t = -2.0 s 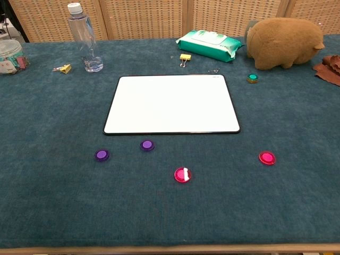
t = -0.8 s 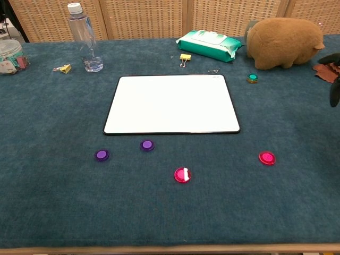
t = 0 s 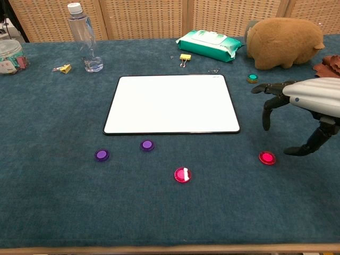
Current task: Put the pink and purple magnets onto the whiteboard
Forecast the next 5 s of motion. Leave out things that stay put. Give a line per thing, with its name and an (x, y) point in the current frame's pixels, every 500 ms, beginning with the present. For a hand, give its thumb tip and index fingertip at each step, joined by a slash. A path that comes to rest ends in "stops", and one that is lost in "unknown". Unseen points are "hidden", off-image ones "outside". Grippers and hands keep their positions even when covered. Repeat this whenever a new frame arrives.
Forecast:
pink round magnet: (267, 158) (267, 158) (267, 158) (267, 158) (266, 155) (256, 134) (225, 107) (207, 112) stops
right robot hand: (285, 152)/(266, 130) (276, 158)/(259, 138) (279, 167)/(261, 146) (273, 166)/(258, 147) (270, 163)/(261, 148) (260, 142)/(251, 127) (231, 110)/(223, 97) (221, 110)/(208, 95) (271, 106)/(259, 88) (339, 101)/(331, 73) outside

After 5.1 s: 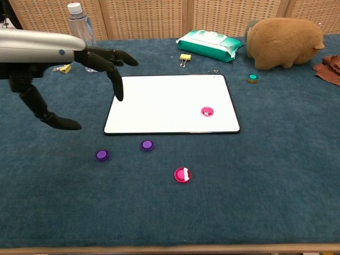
pink round magnet: (183, 175) (183, 175) (183, 175) (183, 175) (183, 175) (180, 176) (175, 170) (171, 147) (163, 107) (158, 102) (162, 109)
left robot hand: (80, 127)/(121, 100) (139, 157)/(174, 134) (142, 171)/(173, 150) (154, 185)/(183, 164) (164, 186)/(192, 166) (168, 186)/(190, 169) (168, 176)/(181, 163) (165, 154)/(177, 140) (158, 114)/(167, 101) (155, 108)/(162, 96) (155, 108)/(172, 89)

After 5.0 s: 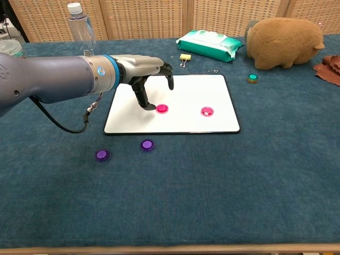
purple round magnet: (147, 145) (147, 145) (147, 145) (147, 145) (145, 147) (140, 153) (139, 145) (134, 121) (130, 92) (139, 79) (149, 84)
left robot hand: (155, 108)/(172, 89) (147, 114)/(169, 95) (124, 140)/(148, 123) (127, 152)/(150, 135) (131, 155)/(151, 140) (133, 157)/(144, 148) (132, 150)/(142, 140) (128, 125)/(138, 116) (124, 97)/(132, 87) (133, 84)/(140, 75) (144, 86)/(152, 77)

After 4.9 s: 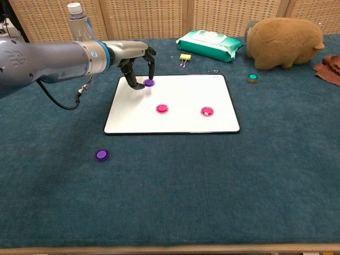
purple round magnet: (149, 83) (152, 89) stops
purple round magnet: (101, 155) (101, 155) (101, 155) (101, 155) (101, 155) (101, 155) (101, 155) (101, 155) (104, 141) (114, 107) (123, 84)
left robot hand: (144, 86)/(151, 79) (143, 87)/(159, 71) (110, 118)/(138, 92) (91, 140)/(124, 112) (86, 156)/(114, 134) (85, 163)/(109, 146) (90, 164)/(112, 151) (96, 163)/(111, 154) (101, 148)/(113, 140) (112, 115)/(122, 107) (122, 90)/(130, 83)

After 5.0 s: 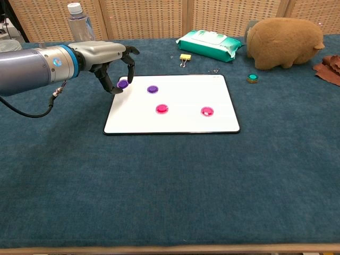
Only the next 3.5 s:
left robot hand: (122, 90)/(130, 83) (122, 86)/(127, 79) (123, 89)/(129, 82) (119, 90)/(126, 82) (119, 92)/(129, 79) (120, 88)/(135, 59) (88, 84)/(108, 30) (40, 80)/(61, 10)

